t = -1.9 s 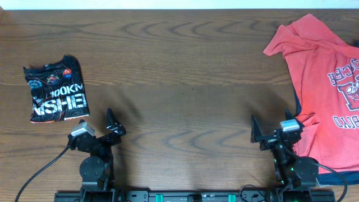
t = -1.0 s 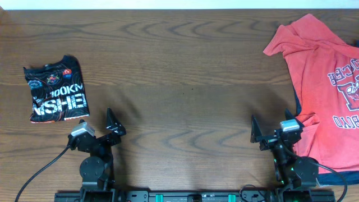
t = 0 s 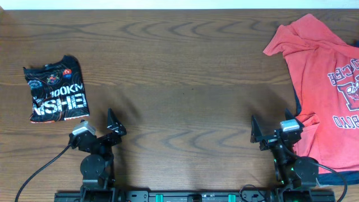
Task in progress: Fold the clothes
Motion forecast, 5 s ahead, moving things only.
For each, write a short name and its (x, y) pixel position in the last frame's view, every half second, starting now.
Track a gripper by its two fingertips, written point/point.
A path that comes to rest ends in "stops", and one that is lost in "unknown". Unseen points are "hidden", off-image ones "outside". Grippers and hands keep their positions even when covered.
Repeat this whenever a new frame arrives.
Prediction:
red soccer T-shirt: (329, 94) (329, 94) (329, 94) (329, 94) (328, 94) (327, 94) (323, 91) (309, 82) (282, 88) (268, 91) (261, 91)
robot's left gripper: (85, 121)/(110, 110) (85, 121)/(110, 110) (85, 121)/(110, 110) (89, 125)/(115, 115) (88, 124)/(117, 114) (90, 124)/(119, 114) (90, 124)/(119, 114) (90, 124)/(119, 114) (90, 124)/(119, 114) (94, 122)/(122, 113) (120, 117)/(143, 106)
robot's right gripper: (253, 116)/(283, 109) (253, 116)/(283, 109) (253, 116)/(283, 109) (260, 115)/(289, 114) (273, 110)/(304, 116) (302, 126)/(319, 136) (311, 112)/(311, 112) (253, 123)/(253, 123) (194, 108)/(194, 108) (180, 109)/(194, 102) (256, 89)/(285, 94)

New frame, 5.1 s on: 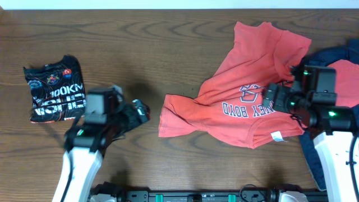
red soccer T-shirt: (260, 91) (260, 91) (229, 89) (197, 87) (178, 86) (178, 86) (178, 86) (176, 89) (174, 93) stops
robot's left gripper: (128, 122)/(150, 110) (167, 135)/(186, 120) (192, 115)/(193, 115) (117, 79)/(119, 77) (118, 113)/(138, 97) (161, 137)/(182, 126) (175, 132)/(180, 130) (156, 144)/(157, 144) (116, 140)/(130, 123) (157, 160)/(176, 144) (181, 161)/(192, 150)
robot's right gripper: (264, 92)/(293, 99) (268, 96)/(297, 105) (268, 99)/(296, 107) (269, 99)/(297, 108) (269, 100)/(297, 108) (269, 101)/(297, 110) (268, 102)/(297, 111) (268, 103)/(297, 111) (268, 105)/(297, 114) stops

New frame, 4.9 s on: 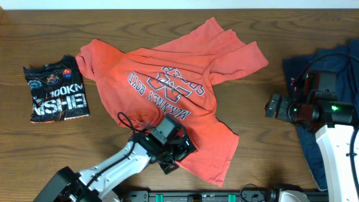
red soccer T-shirt: (173, 94) (172, 93) (171, 91) (169, 91) (163, 91) (159, 91) (159, 91) (159, 91) (160, 91) (169, 86) (199, 92)
robot's left gripper: (180, 165)/(197, 151) (174, 144)/(182, 138) (172, 139)/(179, 133) (175, 138)/(176, 138) (138, 151)/(138, 151) (120, 147)/(121, 146) (121, 145)/(122, 144) (122, 144)/(122, 144) (122, 143)/(122, 142) (116, 116)/(116, 115) (88, 81)/(89, 81)
robot's right gripper: (267, 106)/(295, 114) (267, 106)/(295, 115) (267, 107)/(295, 115) (267, 107)/(295, 115) (255, 106)/(281, 112) (243, 73)/(262, 80) (234, 53)/(252, 60) (234, 62)/(244, 68) (244, 69)/(244, 69) (279, 65)/(279, 65) (329, 71)/(329, 71)

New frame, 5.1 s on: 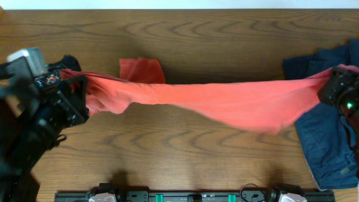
red soccer T-shirt: (210, 97) (198, 87) (192, 85) (192, 89) (191, 93) (189, 93) (191, 87) (194, 84) stops
robot's left gripper: (82, 78)/(83, 78) (94, 45)/(94, 45) outside (97, 10)/(97, 9) (121, 107)/(121, 107) (121, 150)/(122, 149) (120, 103)/(120, 103) (124, 99)/(125, 98) (118, 96)/(129, 87) (107, 114)/(123, 102) (107, 130)/(124, 118)
robot's right gripper: (335, 68)/(335, 68) (305, 48)/(305, 48) outside (328, 25)/(328, 25) (297, 105)/(297, 105) (295, 122)/(295, 122) (292, 95)/(292, 95) (279, 85)/(279, 85) (271, 76)/(279, 79) (277, 94)/(291, 100) (276, 114)/(292, 120)

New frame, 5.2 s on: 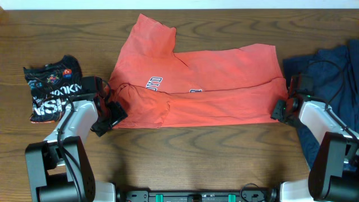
red soccer T-shirt: (194, 84) (194, 87) (192, 97) (188, 107) (188, 107) (188, 107) (188, 107) (188, 107) (189, 109) (190, 110) (191, 112)
robot's left gripper: (107, 128)/(122, 117) (111, 124)/(113, 123) (103, 143)/(104, 143) (91, 143)/(100, 134) (94, 78)/(118, 67) (111, 56)/(134, 51) (129, 59)/(136, 58) (134, 66)/(135, 66) (134, 73)/(135, 73) (134, 73)/(134, 73) (122, 68)/(122, 67)
robot's right gripper: (277, 114)/(288, 118) (284, 119)/(284, 119) (283, 133)/(283, 133) (271, 119)/(291, 129) (274, 99)/(300, 111) (273, 102)/(300, 114) (271, 98)/(298, 110) (265, 73)/(286, 80) (253, 64)/(273, 70) (264, 65)/(264, 65) (277, 75)/(277, 75)

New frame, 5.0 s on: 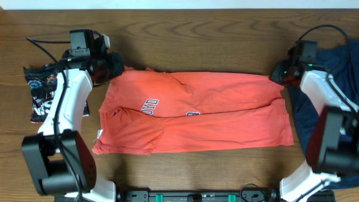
red soccer T-shirt: (191, 112) (193, 123) (194, 131) (193, 133) (192, 133) (192, 133) (192, 133) (195, 134) (195, 135) (188, 135) (186, 135)
robot's left gripper: (122, 68)/(122, 67) (113, 101)/(113, 101) (114, 123)/(114, 122) (107, 145)/(116, 140) (111, 128)/(122, 121) (122, 127)/(134, 122) stops
robot's right gripper: (277, 75)/(277, 75) (297, 97)/(297, 97) (297, 112)/(298, 112) (291, 123)/(301, 126) (285, 121)/(303, 127) (275, 127)/(296, 132) (272, 132)/(290, 136) (282, 139)/(283, 139) (291, 125)/(291, 125) (247, 129)/(249, 128) (223, 131)/(232, 127)

